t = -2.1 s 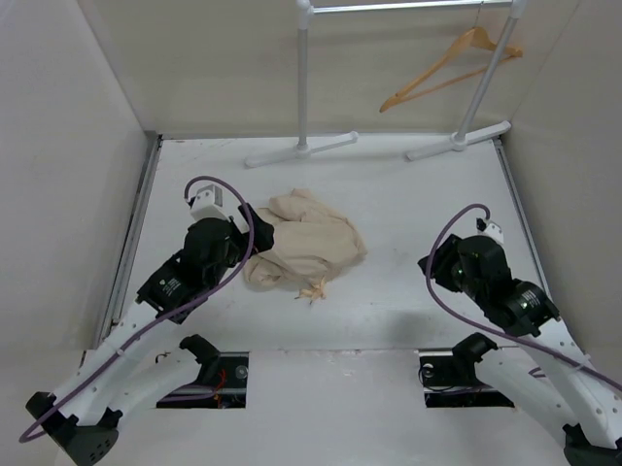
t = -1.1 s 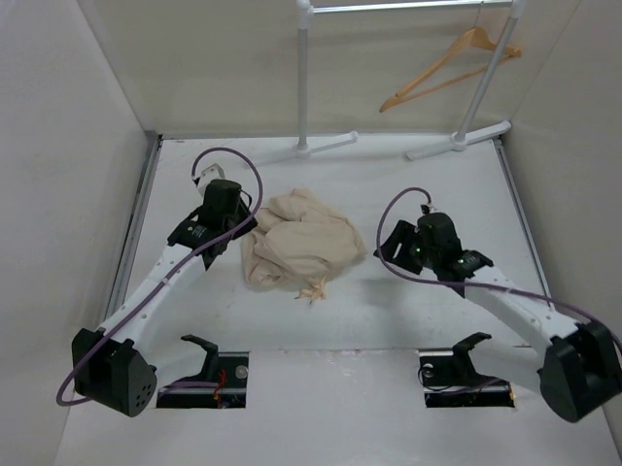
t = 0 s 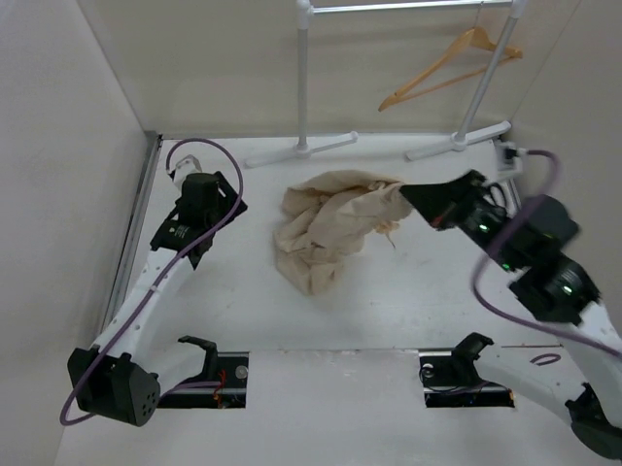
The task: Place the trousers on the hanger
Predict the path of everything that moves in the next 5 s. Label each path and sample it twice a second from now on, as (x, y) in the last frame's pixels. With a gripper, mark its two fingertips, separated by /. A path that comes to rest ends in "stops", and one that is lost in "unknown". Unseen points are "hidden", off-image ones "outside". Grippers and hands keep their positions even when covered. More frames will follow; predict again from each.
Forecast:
beige trousers: (330, 224) (386, 257) (379, 255) (298, 224) (340, 284) (340, 282) (342, 281) (347, 274) (361, 276) (359, 238) (358, 228)
robot's left gripper: (218, 212)/(239, 199) (276, 220)/(301, 214) (312, 210)/(314, 210) (139, 120)/(141, 118) (191, 179)/(193, 178) (195, 216)/(219, 201) (187, 286)/(200, 268) (156, 210)/(157, 207) (68, 205)/(69, 201) (132, 183)/(133, 180) (199, 170)/(216, 156)
robot's right gripper: (405, 183)/(405, 183) (464, 227)/(464, 227) (448, 231)/(448, 231) (493, 201)/(493, 201) (451, 218)/(451, 218) (454, 233)/(454, 233) (449, 236)/(449, 236) (465, 224)/(465, 224) (565, 221)/(565, 221) (481, 182)/(481, 182) (465, 152)/(478, 169)

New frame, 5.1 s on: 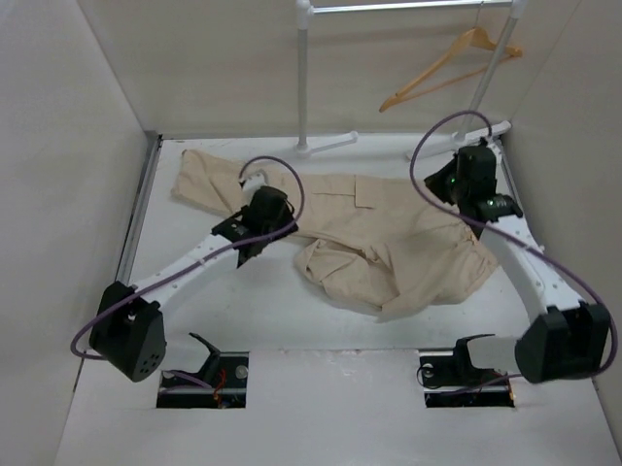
beige trousers: (358, 229) (358, 226) (357, 223) (348, 224) (340, 231) (341, 230) (349, 222) (352, 219) (351, 219) (342, 223) (311, 238)
robot's left gripper: (274, 227)/(291, 221) (299, 259)/(309, 257) (297, 224)/(300, 224) (296, 183)/(322, 190) (228, 261)/(235, 257) (253, 289)/(261, 283) (335, 185)/(356, 183) (276, 224)/(307, 217) (292, 245)/(314, 235) (225, 215)/(227, 213) (93, 258)/(94, 254)
robot's right gripper: (429, 179)/(429, 179) (410, 253)/(420, 260) (417, 262)/(423, 270) (422, 257)/(428, 264) (428, 260)/(430, 263) (417, 260)/(423, 266) (420, 263)/(426, 269) (420, 259)/(426, 265) (417, 259)/(423, 266) (425, 260)/(433, 268) (421, 269)/(429, 278)

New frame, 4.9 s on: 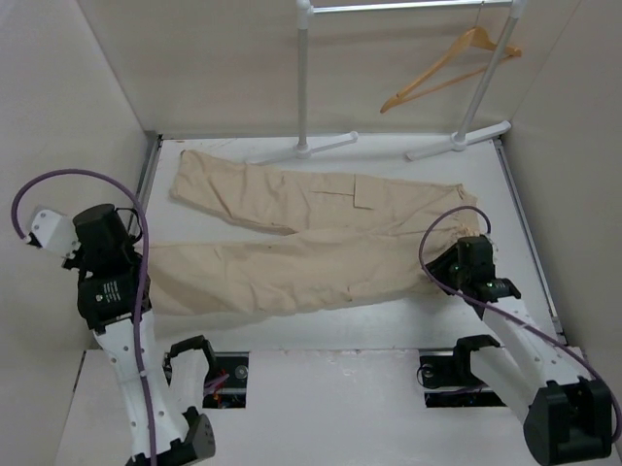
beige trousers: (313, 237) (305, 241) (303, 241) (303, 241) (304, 240) (307, 239) (307, 237) (308, 231) (309, 226) (304, 221) (319, 212)
robot's left gripper: (105, 245)/(107, 242) (108, 248)/(111, 243) (194, 224)/(213, 211) (215, 263)/(232, 250) (207, 282)/(223, 264) (167, 309)/(175, 289) (156, 335)/(158, 313) (164, 333)/(163, 318) (124, 272)/(124, 270) (117, 216)/(117, 213) (142, 153)/(143, 151)
robot's right gripper: (424, 267)/(432, 275) (414, 272)/(424, 283) (447, 276)/(447, 276) (470, 281)/(478, 297) (469, 281)/(469, 281) (483, 253)/(483, 253) (473, 243)/(473, 243) (471, 244)/(471, 244) (481, 255)/(481, 255) (484, 256)/(484, 256) (483, 216)/(483, 216)

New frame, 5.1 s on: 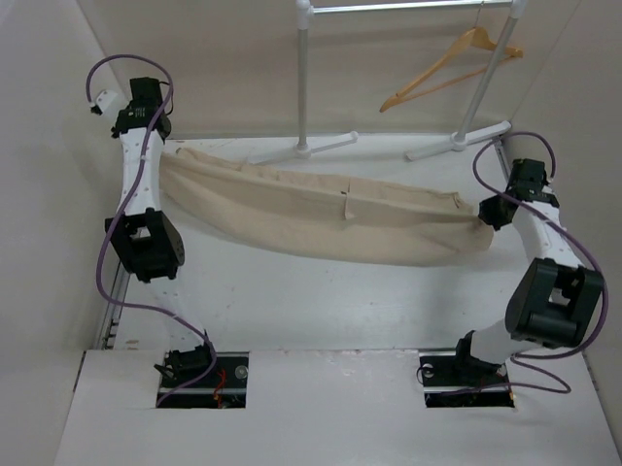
beige trousers: (321, 211) (323, 197) (322, 197) (321, 197) (321, 201) (324, 223) (321, 259) (321, 262) stops
robot's left gripper: (142, 153)/(143, 151) (155, 146)/(158, 142) (146, 183)/(163, 162) (169, 204)/(175, 180) (172, 192)/(173, 188) (156, 235)/(157, 233) (142, 284)/(149, 256) (179, 241)/(181, 237) (166, 228)/(169, 217) (202, 192)/(210, 171) (208, 220)/(218, 201)
robot's right gripper: (483, 216)/(483, 216) (473, 182)/(473, 182) (467, 175)/(473, 186) (456, 229)/(465, 250) (465, 223)/(466, 225) (496, 228)/(496, 228) (489, 255)/(493, 275) (467, 233)/(467, 233) (481, 241)/(486, 259) (493, 252)/(499, 277) (490, 260)/(490, 261)

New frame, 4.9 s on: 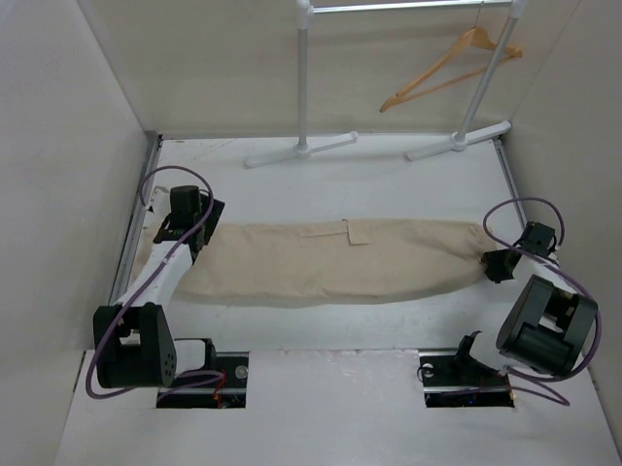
beige trousers: (319, 262) (346, 259) (365, 248) (318, 248) (312, 252) (307, 255) (308, 258) (313, 262) (313, 266) (315, 270) (311, 258)
robot's left gripper: (210, 224)/(219, 205) (231, 204)/(244, 186) (212, 182)/(230, 161) (150, 204)/(161, 177) (191, 235)/(206, 214) (308, 208)/(326, 202) (347, 214)/(364, 210) (337, 220)/(354, 217) (376, 201)/(398, 201) (387, 241)/(405, 243) (367, 223)/(388, 221)
robot's right gripper: (485, 262)/(486, 269) (529, 219)/(529, 221) (452, 162)/(454, 163) (244, 207)/(261, 211) (322, 230)/(328, 232) (374, 275)/(386, 277) (384, 282)/(385, 282) (400, 301)/(407, 303) (400, 281)/(408, 285) (402, 309)/(402, 309) (391, 273)/(391, 273)

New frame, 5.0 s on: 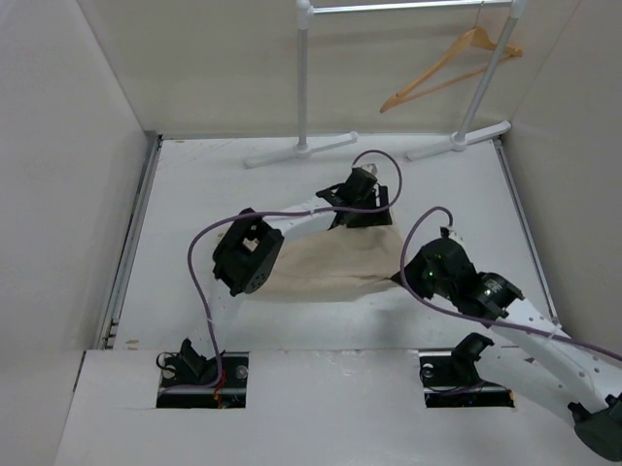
robot's left gripper: (369, 223)/(391, 222) (286, 241)/(304, 231) (236, 251)/(249, 234) (287, 254)/(304, 245) (324, 283)/(342, 278) (321, 289)/(332, 286) (298, 252)/(323, 241) (285, 251)/(302, 243) (285, 259)/(300, 252) (282, 260)/(298, 252) (279, 260)/(295, 252)
robot's right gripper: (393, 278)/(394, 278) (356, 277)/(356, 277) (356, 267)/(362, 273) (386, 278)/(386, 278) (384, 277)/(385, 278) (384, 277)/(385, 278) (414, 216)/(414, 216) (428, 127)/(442, 139) (406, 98)/(420, 111) (405, 72)/(418, 84) (402, 71)/(413, 83)

